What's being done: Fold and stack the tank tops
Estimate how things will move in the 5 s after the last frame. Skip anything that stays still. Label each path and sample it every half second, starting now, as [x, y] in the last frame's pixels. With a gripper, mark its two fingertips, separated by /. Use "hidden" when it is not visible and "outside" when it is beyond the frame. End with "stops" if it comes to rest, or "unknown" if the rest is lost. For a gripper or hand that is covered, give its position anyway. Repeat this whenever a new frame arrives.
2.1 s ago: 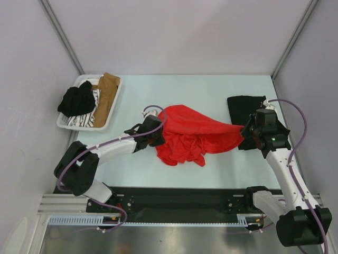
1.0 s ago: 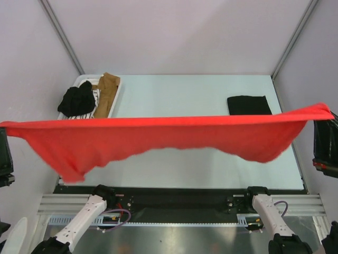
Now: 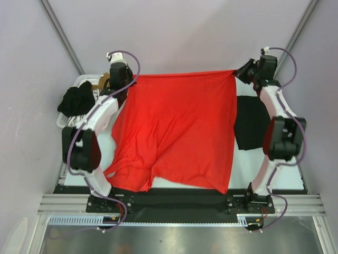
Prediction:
folded black tank top: [255, 123] [255, 123] [255, 123] [255, 123] [255, 123] [255, 122] [258, 121] [260, 119] stops
robot's left gripper: [129, 77]/[129, 77] [134, 70]/[134, 70] [136, 94]/[136, 94] [132, 117]/[141, 115] [127, 103]/[142, 98] [130, 109]/[143, 104] [131, 108]/[143, 103] [131, 106]/[144, 100] [131, 117]/[147, 111] [127, 152]/[142, 144] [127, 156]/[140, 147]
robot's right gripper: [234, 73]/[234, 73] [227, 72]/[227, 72] [228, 95]/[228, 95] [227, 110]/[230, 112] [228, 94]/[236, 100] [223, 101]/[231, 105] [235, 101]/[243, 109] [241, 94]/[250, 105] [231, 113]/[242, 122] [225, 157]/[233, 162] [225, 172]/[228, 174]

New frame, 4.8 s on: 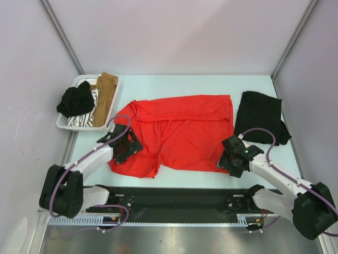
red tank top: [174, 135] [174, 135] [173, 137] [172, 137] [172, 137] [173, 137] [173, 137] [171, 133] [170, 129] [168, 127] [168, 126]
robot's left gripper: [126, 159]/[141, 150] [124, 149]/[124, 149] [100, 152]/[113, 139] [125, 168]/[138, 160] [132, 171]/[138, 168] [133, 171]/[133, 171] [130, 169]/[130, 169] [126, 158]/[126, 158] [126, 139]/[126, 139] [129, 129]/[129, 129] [128, 125]/[128, 125]
robot's right gripper: [219, 168]/[230, 174] [233, 172]/[233, 172] [235, 171]/[235, 171] [235, 172]/[235, 172] [235, 172]/[235, 172] [237, 171]/[237, 171] [240, 167]/[240, 167] [243, 154]/[243, 154] [238, 134]/[238, 134] [234, 121]/[234, 121] [230, 119]/[230, 120]

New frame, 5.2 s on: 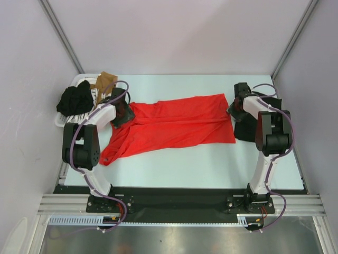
red tank top: [168, 126] [168, 126] [168, 126] [169, 126] [174, 125] [172, 130] [171, 138] [171, 138] [171, 137] [172, 135] [173, 133]
robot's left gripper: [121, 126]/[131, 120] [120, 137]/[132, 129] [119, 162]/[132, 150] [119, 154]/[131, 142] [130, 126]/[140, 115] [156, 96]/[165, 88] [160, 86]/[172, 79] [140, 84]/[154, 78] [151, 97]/[162, 93] [159, 91]/[167, 87] [162, 84]/[162, 84]
robot's right gripper: [230, 115]/[236, 120] [225, 94]/[236, 102] [219, 100]/[229, 104] [224, 109]/[225, 109] [222, 128]/[223, 129] [189, 171]/[192, 172] [187, 165]/[204, 167] [194, 124]/[204, 128] [197, 101]/[205, 105] [193, 95]/[197, 97] [194, 90]/[194, 90]

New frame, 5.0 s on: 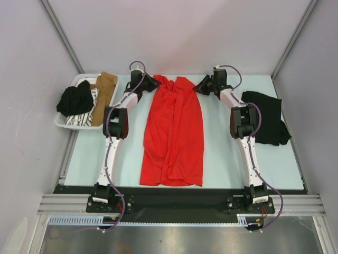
red tank top: [173, 133] [173, 133] [173, 132] [173, 132] [173, 132] [174, 133] [174, 133] [175, 130] [175, 120] [175, 115] [174, 111]
robot's left gripper: [161, 83]/[161, 83] [144, 82]/[153, 74] [136, 121]/[150, 115] [136, 168]/[150, 163] [135, 175]/[148, 169] [140, 183]/[144, 182] [140, 186]/[140, 186] [142, 173]/[142, 173] [145, 143]/[145, 143] [143, 119]/[143, 119] [146, 109]/[146, 109]
robot's right gripper: [194, 89]/[194, 90] [195, 82]/[203, 89] [198, 130]/[208, 134] [198, 175]/[207, 176] [203, 185]/[204, 185] [209, 185]/[209, 185] [211, 184]/[211, 184] [209, 169]/[209, 169] [205, 140]/[205, 140] [202, 113]/[202, 113] [203, 103]/[203, 103]

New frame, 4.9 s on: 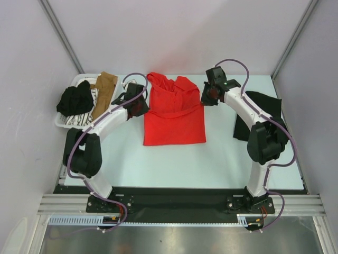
red tank top: [174, 111] [174, 109] [174, 109] [174, 109] [174, 109] [174, 107] [175, 112] [178, 132] [177, 136] [176, 128] [176, 122]
robot's left gripper: [146, 110]/[146, 110] [146, 104]/[146, 104] [136, 110]/[150, 103] [136, 142]/[151, 137] [142, 137]/[152, 133] [150, 138]/[150, 138] [149, 128]/[149, 128] [151, 167]/[151, 167] [149, 177]/[149, 177] [144, 144]/[144, 144] [145, 118]/[145, 118]
robot's right gripper: [203, 104]/[203, 104] [205, 102]/[205, 102] [203, 104]/[213, 109] [203, 130]/[212, 134] [200, 135]/[206, 137] [203, 136]/[203, 136] [206, 123]/[206, 123] [213, 155]/[213, 155] [214, 168]/[214, 168] [211, 135]/[211, 135] [204, 104]/[204, 104]

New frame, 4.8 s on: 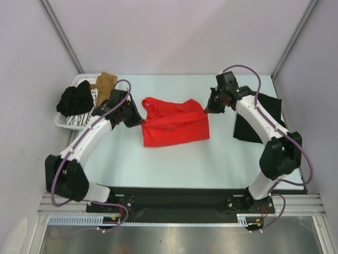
red tank top: [175, 123] [176, 119] [177, 116] [177, 115] [177, 115] [177, 115] [176, 116] [168, 124] [163, 129] stops
robot's left gripper: [144, 122]/[144, 122] [146, 110]/[146, 110] [141, 101]/[147, 96] [136, 112]/[149, 104] [143, 118]/[156, 112] [151, 112]/[157, 108] [155, 111]/[155, 111] [138, 125]/[141, 122] [129, 130]/[142, 122] [128, 130]/[142, 123] [126, 133]/[140, 126]
robot's right gripper: [206, 112]/[206, 112] [203, 98]/[203, 98] [201, 89]/[203, 90] [202, 100]/[211, 105] [198, 104]/[208, 108] [197, 106]/[200, 108] [197, 110]/[197, 110] [182, 123]/[190, 125] [227, 101]/[236, 105] [239, 101]/[248, 103] [241, 102]/[242, 102]

